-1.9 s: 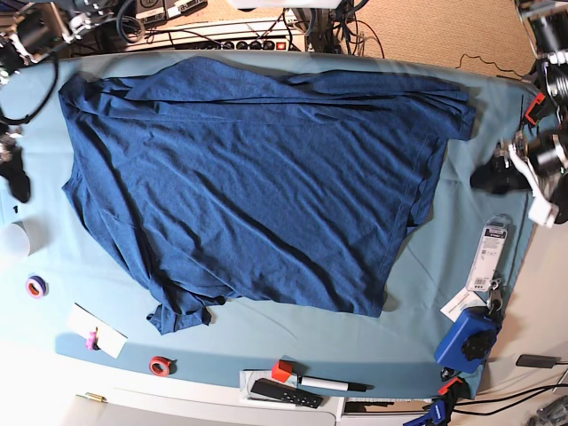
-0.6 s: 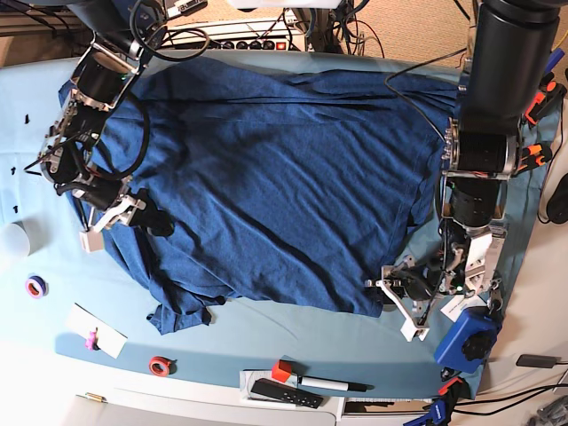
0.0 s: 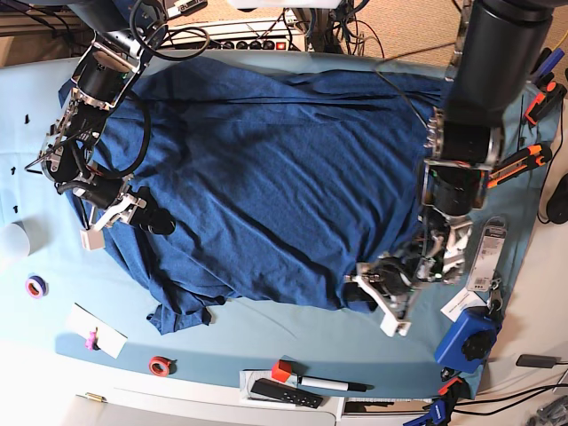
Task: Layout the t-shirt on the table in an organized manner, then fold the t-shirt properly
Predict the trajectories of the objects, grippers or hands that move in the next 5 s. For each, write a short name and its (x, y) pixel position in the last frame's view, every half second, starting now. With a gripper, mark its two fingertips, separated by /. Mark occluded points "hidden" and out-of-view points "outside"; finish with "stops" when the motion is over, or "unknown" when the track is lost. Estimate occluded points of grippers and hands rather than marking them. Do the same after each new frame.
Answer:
robot's left gripper: (369, 299)/(351, 298) (353, 301)/(336, 299) (343, 320)/(342, 320) (360, 320)/(359, 320) (362, 320)/(361, 320) (364, 319)/(363, 319) (364, 319)/(364, 319) (371, 343)/(370, 343) (385, 334)/(385, 334) (408, 310)/(408, 310) (450, 303)/(450, 303)
robot's right gripper: (175, 223)/(166, 222) (175, 223)/(166, 222) (175, 223)/(166, 222) (144, 248)/(130, 246) (138, 269)/(120, 263) (120, 250)/(101, 242) (119, 237)/(113, 234) (93, 247)/(92, 246) (99, 242)/(99, 242) (99, 219)/(98, 219) (97, 219)/(96, 219)

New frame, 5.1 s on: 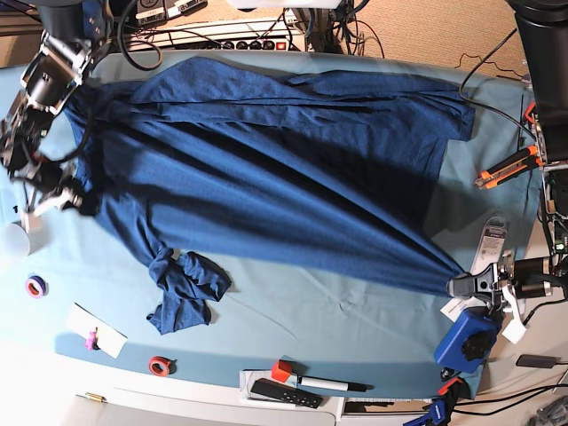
blue t-shirt: (264, 170) (260, 157) (258, 153) (257, 151) stops
robot's left gripper: (453, 299)/(453, 299) (448, 257)/(448, 257) (453, 237)/(452, 237) (444, 200)/(443, 200) (427, 188)/(427, 188) (483, 260)/(472, 253) (487, 302)/(475, 295) (491, 297)/(479, 290) stops
robot's right gripper: (99, 212)/(98, 212) (88, 192)/(87, 191) (74, 179)/(74, 179) (75, 164)/(75, 164) (77, 158)/(77, 158) (54, 176)/(51, 170) (96, 253)/(89, 246) (171, 292)/(154, 290) (191, 281)/(177, 276) (204, 283)/(202, 283) (155, 287)/(153, 287)

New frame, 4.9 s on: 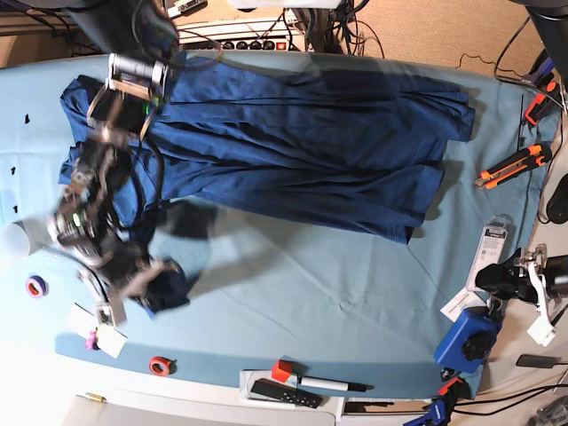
blue t-shirt: (256, 148) (264, 143) (266, 141) (267, 141) stops
robot's left gripper: (492, 297)/(480, 290) (492, 300)/(480, 292) (492, 300)/(479, 292) (492, 300)/(480, 292) (481, 299)/(469, 292) (401, 289)/(389, 281) stops
robot's right gripper: (164, 299)/(162, 299) (176, 211)/(174, 212) (237, 162)/(235, 164) (277, 152)/(275, 153) (261, 175)/(234, 188) (199, 173)/(174, 176) (210, 178)/(191, 178) (232, 169)/(213, 169) (260, 173)/(240, 176) (240, 175)/(218, 178) (278, 188)/(255, 197)

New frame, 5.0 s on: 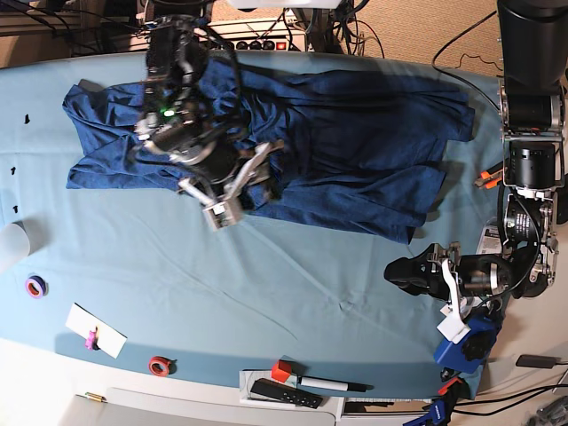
robot's left gripper: (401, 291)/(389, 283) (402, 291)/(389, 283) (402, 291)/(389, 282) (401, 291)/(389, 283) (401, 291)/(389, 282) (403, 291)/(390, 282) (415, 297)/(401, 288) (415, 300)/(401, 292) (417, 301)/(403, 293) (461, 322)/(445, 314) (469, 324)/(454, 316)
robot's right gripper: (278, 188)/(255, 197) (254, 183)/(229, 189) (243, 165)/(229, 168) (263, 163)/(262, 163) (356, 161)/(354, 162) (395, 171)/(394, 172) (418, 177)/(417, 178) (428, 152)/(414, 181) (287, 238)/(256, 250) (146, 176)/(122, 174) (103, 146)/(91, 138)

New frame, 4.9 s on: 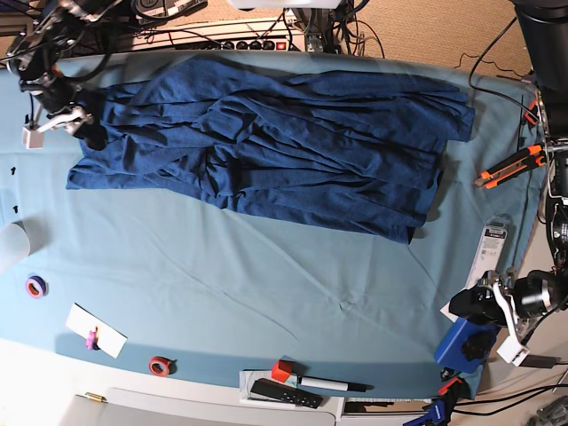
robot's left gripper: (468, 324)/(453, 316) (469, 322)/(453, 314) (451, 221)/(437, 217) (465, 177)/(452, 176) (438, 177)/(426, 177) (440, 175)/(426, 174) (446, 181)/(429, 177) (442, 167)/(425, 160) (416, 169)/(399, 163) (407, 160)/(397, 157) (403, 163)/(392, 159)
robot's right gripper: (109, 143)/(96, 136) (84, 167)/(73, 159) (79, 176)/(72, 170) stops

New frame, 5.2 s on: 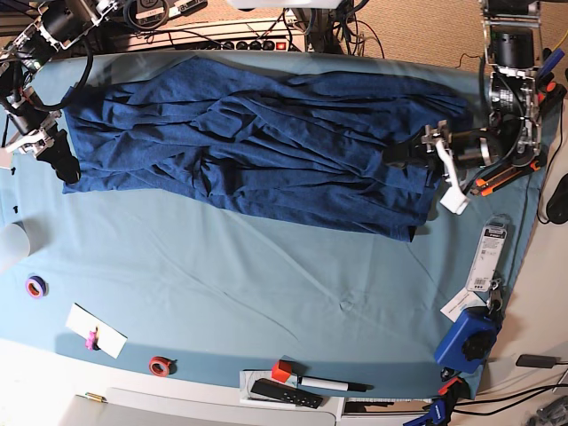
blue t-shirt: (269, 143) (268, 143) (250, 141) (221, 139) (205, 138) (200, 138) (198, 138) stops
robot's left gripper: (399, 167)/(388, 163) (390, 166)/(389, 166) (359, 177)/(358, 175) (281, 157)/(280, 155) (241, 146)/(240, 144) (229, 156)/(224, 145) (202, 139)/(197, 119) (208, 211)/(200, 182) (215, 155)/(210, 127) (246, 209)/(237, 183) (297, 197)/(284, 175)

